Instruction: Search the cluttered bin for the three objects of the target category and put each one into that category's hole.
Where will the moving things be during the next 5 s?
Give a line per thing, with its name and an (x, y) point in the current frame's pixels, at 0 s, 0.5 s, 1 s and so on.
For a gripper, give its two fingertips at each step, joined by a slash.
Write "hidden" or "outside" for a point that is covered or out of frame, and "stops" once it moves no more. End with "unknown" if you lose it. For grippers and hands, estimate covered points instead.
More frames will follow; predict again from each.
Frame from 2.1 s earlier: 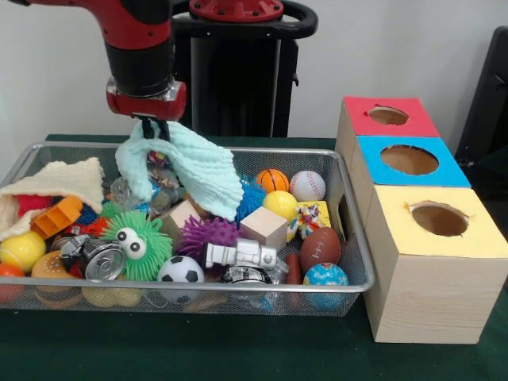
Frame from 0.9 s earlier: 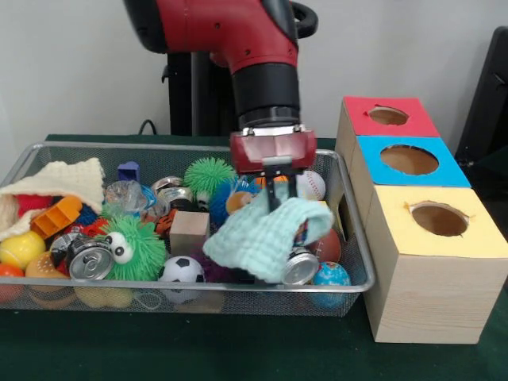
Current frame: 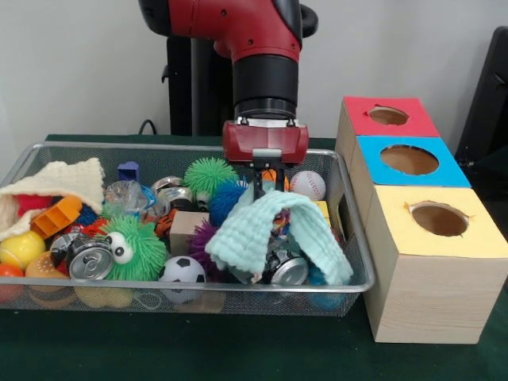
mint green cloth: (276, 234) (240, 234) (179, 184) (139, 127) (188, 143) (199, 217) stops
multicolored candy wrapper: (275, 233) (240, 230) (181, 174) (140, 116) (186, 121) hidden (168, 187) stops
crushed red and black can: (286, 269) (255, 270) (212, 260) (215, 257) stops
gripper: (268, 217)/(265, 217) (236, 214)/(233, 214) (176, 159)/(173, 159) (133, 98)/(130, 98) (186, 105)/(177, 105) (212, 100)/(179, 100) (243, 100)/(211, 100) (266, 119)/(234, 120) (245, 148)/(216, 148) (246, 148)/(216, 148) (240, 148)/(208, 149)

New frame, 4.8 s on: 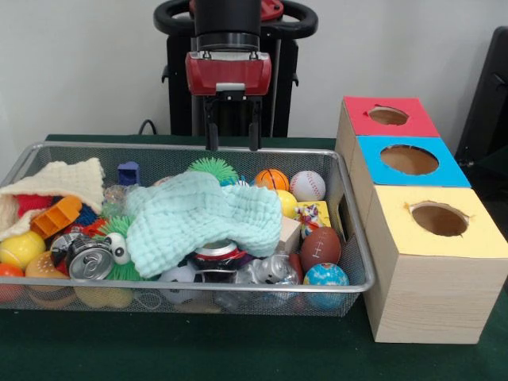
mint green cloth: (200, 220) (200, 220) (200, 220) (200, 220) (200, 220) (200, 220) (200, 220) (199, 219) (197, 208) (217, 148) (248, 111)
gripper: (246, 148)/(215, 149) (226, 149)/(194, 149) (189, 160)/(156, 159) (178, 190)/(146, 191) (179, 201)/(147, 202) (180, 204)/(150, 205) (176, 208)/(147, 209) (159, 208)/(159, 208) (173, 178)/(173, 178) (219, 99)/(219, 99) (248, 50)/(248, 50)

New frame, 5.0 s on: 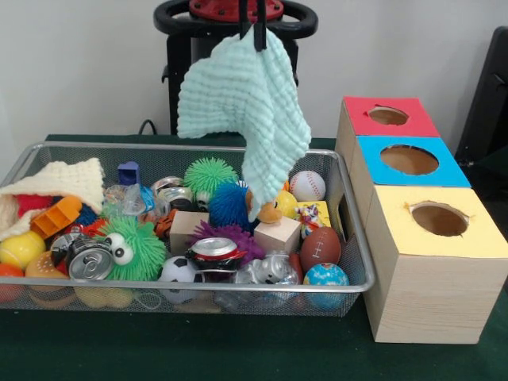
mint green cloth: (248, 111) (245, 117) (245, 155) (260, 174) (294, 148) (239, 110) (127, 85) (43, 83) (33, 95) (47, 101) (63, 106)
multicolored candy wrapper: hidden hidden hidden (226, 160) (248, 130) (181, 86) (69, 50) hidden (2, 57) (8, 65) (19, 75)
gripper: (248, 50)/(248, 50) (243, 55)/(243, 55) (235, 100)/(235, 100) (246, 133)/(246, 133) (288, 91)/(288, 91) (233, 27)/(233, 27) outside outside outside outside (32, 2)/(32, 2)

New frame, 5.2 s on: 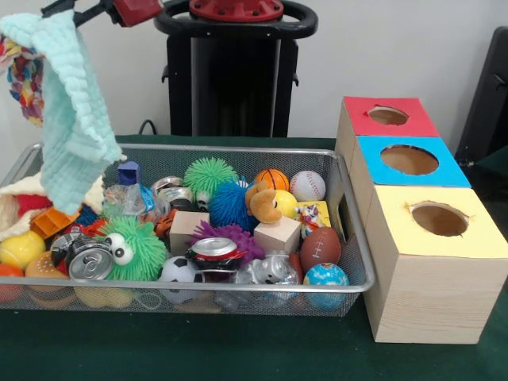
mint green cloth: (70, 110) (90, 124) (117, 145) (133, 154) (145, 161) (152, 167) (157, 173) (161, 178) (162, 179) (172, 184) (189, 194)
multicolored candy wrapper: (24, 78) (44, 90) (80, 106) (103, 114) (121, 120) (134, 126) (147, 134) (157, 141) (161, 142) (179, 147) (212, 166)
gripper: (42, 13)/(42, 13) (72, 36)/(72, 36) (105, 61)/(105, 61) (132, 82)/(132, 82) (152, 97)/(152, 97) (164, 106)/(164, 106) (175, 119)/(156, 96) (184, 120)/(164, 97) (174, 119)/(153, 96) (196, 143)/(172, 124) (255, 165)/(226, 154)

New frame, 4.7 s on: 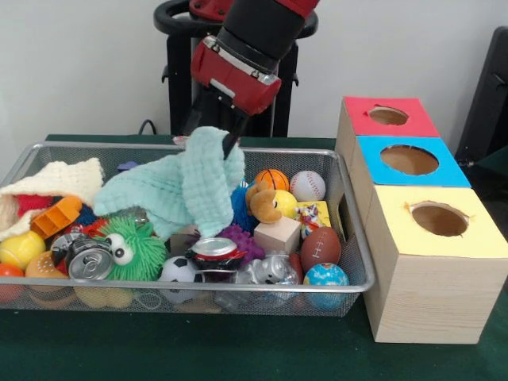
mint green cloth: (181, 187) (194, 199) stops
multicolored candy wrapper: (192, 151) (225, 175) stops
gripper: (213, 151)/(187, 134) (275, 169)/(245, 159) (339, 158)/(309, 153) (349, 149)/(318, 145) (320, 144)/(288, 140) (291, 147)/(260, 141) (274, 151)/(243, 145) (293, 193)/(260, 190) (299, 207)/(265, 206) (232, 186)/(199, 180) (205, 170)/(172, 163)

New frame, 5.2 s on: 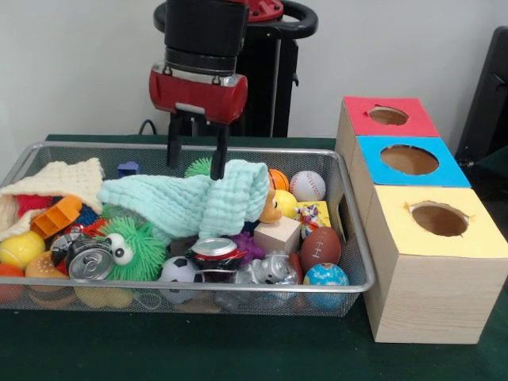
mint green cloth: (194, 199) (194, 199) (192, 197) (195, 196) (214, 197) (240, 202) stops
multicolored candy wrapper: (225, 175) (225, 175) hidden hidden (244, 174) (258, 178) (254, 175) (241, 175) stops
tan plush toy: (263, 203) (263, 203) (263, 203) (263, 204) (266, 208) (278, 216) stops
wooden cube: (278, 236) (278, 236) (278, 236) (278, 236) (279, 237) (287, 244) stops
crushed clear plastic bottle: (135, 201) (135, 201) (135, 201) (138, 200) (146, 198) (149, 207) stops
gripper: (206, 176)/(174, 169) (221, 180)/(191, 174) (221, 169)/(193, 164) (223, 169)/(195, 163) (262, 191)/(235, 188) (280, 202)/(254, 200) (274, 194)/(247, 191) (249, 161)/(219, 156) (237, 145)/(207, 139) (247, 150)/(218, 145) (227, 150)/(199, 146)

